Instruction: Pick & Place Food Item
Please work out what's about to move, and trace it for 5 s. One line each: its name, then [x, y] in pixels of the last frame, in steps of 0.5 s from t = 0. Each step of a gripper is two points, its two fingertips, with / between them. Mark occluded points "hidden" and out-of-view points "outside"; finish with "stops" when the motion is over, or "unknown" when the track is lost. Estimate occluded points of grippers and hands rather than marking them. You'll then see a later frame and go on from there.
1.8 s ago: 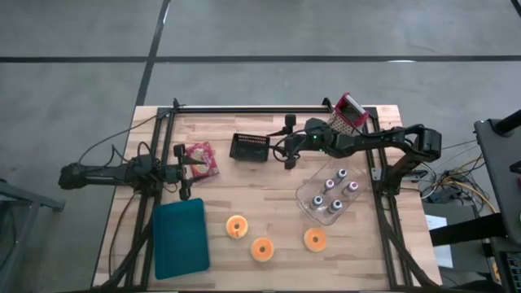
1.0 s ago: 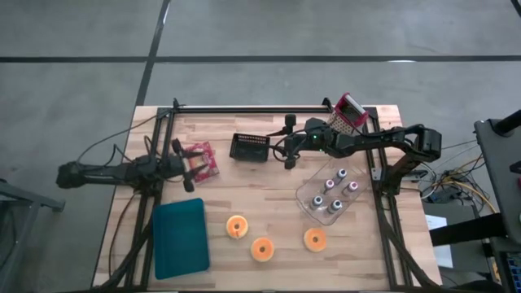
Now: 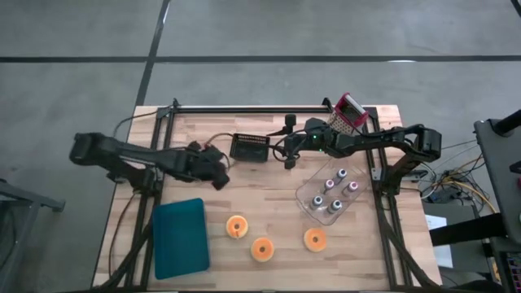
pink noodle packet: [202, 161] [202, 161] [202, 161] [202, 161] [201, 161] [199, 160] [197, 158] [200, 156] [206, 152] [215, 144] [224, 137]
robot's left gripper: [214, 157]/[221, 164] [215, 168]/[224, 173] [212, 172]/[222, 179] [214, 168]/[222, 176] [209, 167]/[218, 174] [206, 165]/[213, 171] [207, 168]/[210, 170] [211, 169]/[211, 169] [215, 161]/[215, 161] [216, 150]/[216, 150] [219, 141]/[219, 141]

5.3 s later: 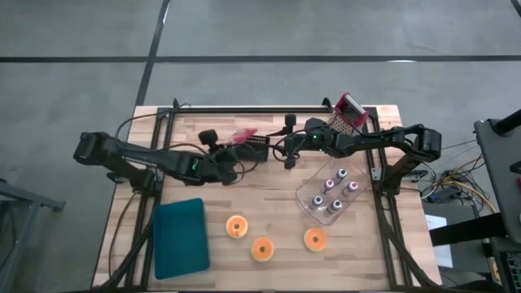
pink noodle packet: [240, 138] [251, 150] [256, 145] [255, 143] [254, 141] [256, 150] [261, 166] [263, 173] stops
black plastic basket: [250, 147] [250, 147] [254, 147] [254, 143] [253, 140] [257, 142] [260, 148] [262, 152] stops
robot's left gripper: [231, 143]/[231, 143] [241, 145]/[241, 145] [243, 141]/[243, 141] [241, 142]/[241, 142] [242, 140]/[242, 143] [245, 132]/[247, 144] [244, 128]/[247, 143] [244, 128]/[247, 143] [243, 128]/[247, 143] [243, 129]/[247, 144] [242, 142]/[245, 157]

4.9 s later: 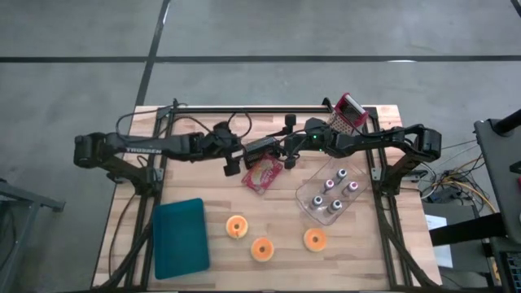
pink noodle packet: [263, 173] [263, 173] [263, 173] [263, 173] [266, 185] stops
black plastic basket: [262, 152] [262, 152] [262, 152] [262, 151] [260, 152] [256, 147] [252, 142] [250, 144] [249, 146] stops
robot's left gripper: [241, 140]/[245, 154] [247, 140]/[251, 154] [247, 138]/[251, 152] [247, 142]/[249, 149] [245, 144]/[246, 145] [240, 143]/[240, 144] [236, 140]/[236, 141] [232, 145]/[233, 145] [231, 144]/[233, 146] [228, 137]/[234, 144] [237, 144]/[239, 156]

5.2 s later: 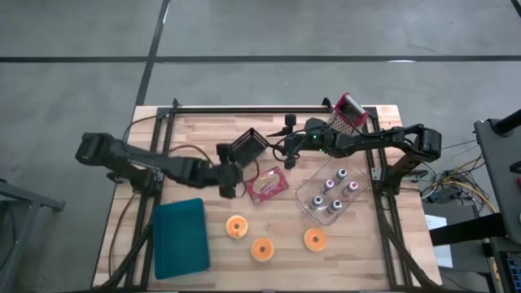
pink noodle packet: [266, 185] [266, 185] [266, 185] [266, 185] [266, 185] [266, 184] [266, 183] [266, 182] [268, 184] [261, 183] [253, 176]
robot's left gripper: [242, 158]/[242, 171] [249, 169]/[249, 181] [251, 183]/[248, 195] [252, 191]/[248, 202] [253, 190]/[249, 200] [254, 184]/[250, 194] [253, 190]/[251, 194] [253, 191]/[253, 192] [255, 188]/[255, 188] [252, 181]/[252, 181] [249, 169]/[249, 169]

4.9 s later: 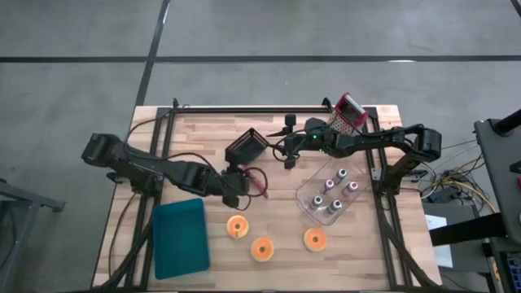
pink noodle packet: [254, 181] [250, 159] [247, 141] [250, 134] [251, 134] [251, 138] stops
robot's left gripper: [250, 172]/[250, 172] [240, 152]/[240, 152] [238, 128]/[238, 128] [241, 122]/[241, 122] [243, 121]/[243, 121] [244, 122]/[244, 122] [245, 123]/[245, 123] [245, 122]/[245, 122] [243, 124]/[243, 124] [242, 126]/[242, 126] [240, 128]/[240, 128]

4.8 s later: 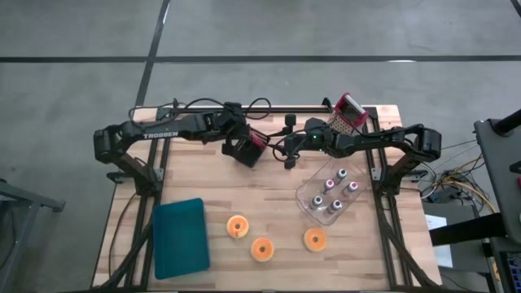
pink noodle packet: [252, 138] [252, 140] [251, 143] [250, 146] stops
robot's left gripper: [242, 127]/[242, 127] [241, 130]/[241, 131] [239, 140]/[239, 141] [238, 149]/[237, 155] [238, 149]/[236, 159] [243, 143]/[241, 155] [246, 148]/[244, 161] [247, 161]/[247, 173] [231, 185]/[233, 200] [227, 198]/[229, 213] [232, 207]/[233, 221]

